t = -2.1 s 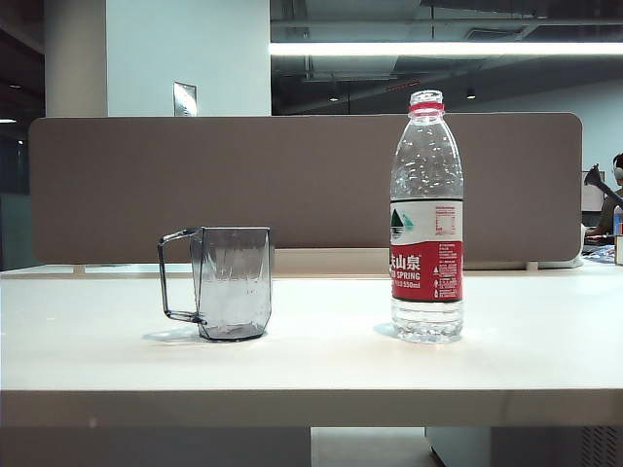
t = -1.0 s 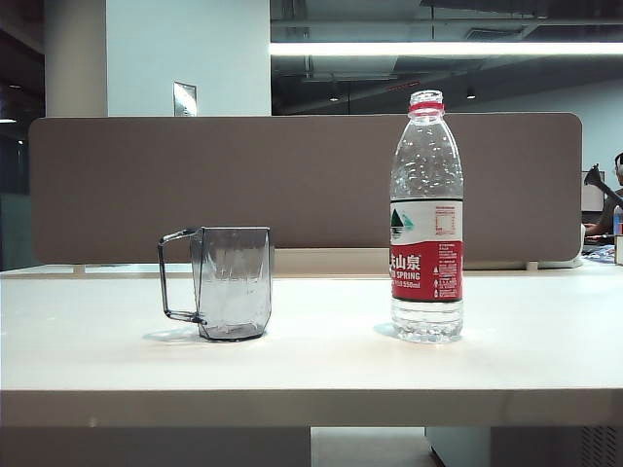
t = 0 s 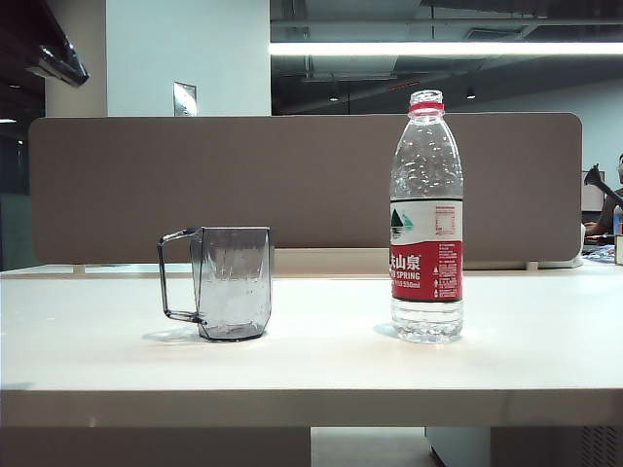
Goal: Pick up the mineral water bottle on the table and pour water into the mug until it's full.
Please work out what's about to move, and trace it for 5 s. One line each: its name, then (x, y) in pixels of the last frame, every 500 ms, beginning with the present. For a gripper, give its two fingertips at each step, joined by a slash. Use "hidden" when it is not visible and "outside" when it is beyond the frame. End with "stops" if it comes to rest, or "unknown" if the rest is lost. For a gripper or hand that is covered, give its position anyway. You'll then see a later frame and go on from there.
clear water bottle with red label: (426, 218) (426, 218) (426, 218) (426, 218) (426, 218) (426, 218) (426, 218) (426, 218) (426, 218) (422, 218) (410, 219)
robot's right gripper: outside outside outside outside outside (580, 79)/(581, 79) (586, 190)/(587, 190) (516, 211)/(533, 213) (432, 234)/(518, 240) (378, 247)/(453, 252) (365, 240)/(427, 245)

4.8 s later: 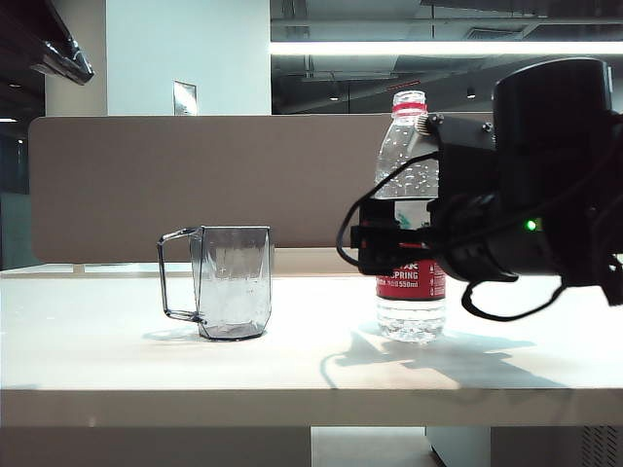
clear water bottle with red label: (411, 219) (408, 219) (398, 218) (384, 225) (373, 209) (366, 195) (365, 196) (367, 193) (367, 189) (367, 188) (366, 181)
robot's right gripper: (361, 247)/(434, 252) (376, 242)/(427, 246) (376, 244)/(408, 241) (373, 255)/(399, 236) (374, 233)/(390, 206) (372, 218)/(381, 188) (375, 221)/(378, 188) (379, 208)/(378, 176) (381, 202)/(377, 169) (383, 201)/(375, 169) (382, 194)/(374, 162)

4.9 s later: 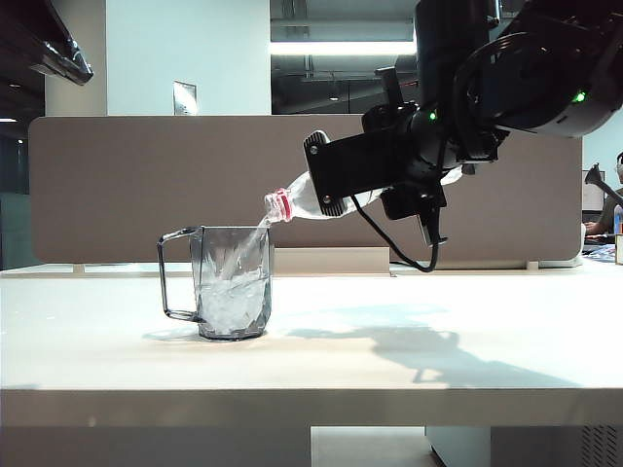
clear water bottle with red label: (366, 184) (365, 173) (363, 166) (361, 163) (359, 159) (377, 199) (384, 218) stops
robot's right gripper: (382, 195)/(374, 163) (380, 180)/(372, 147) (379, 175)/(372, 142) (373, 177)/(373, 144) (354, 188)/(379, 172) (356, 229)/(388, 227) (358, 239)/(390, 243) (356, 241)/(391, 244) (339, 254)/(402, 255) (360, 256)/(431, 253) (501, 158)/(541, 161)

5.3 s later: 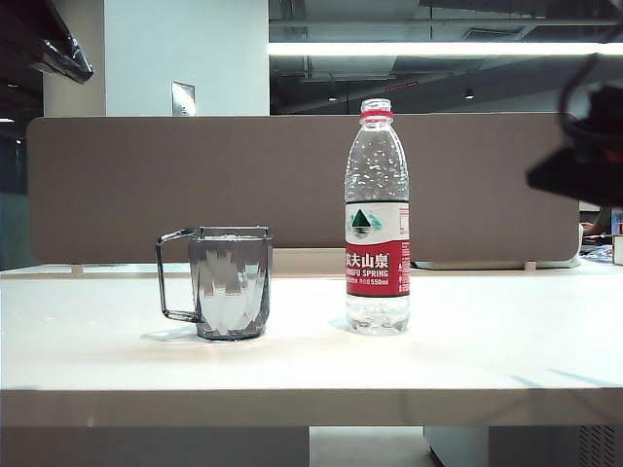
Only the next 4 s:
robot's left gripper: (87, 78)/(87, 78) (87, 78)/(87, 78) (87, 78)/(87, 78) (87, 78)/(87, 78) (60, 49)/(60, 49) outside outside outside unknown
robot's right gripper: (541, 171)/(575, 172) outside outside outside stops

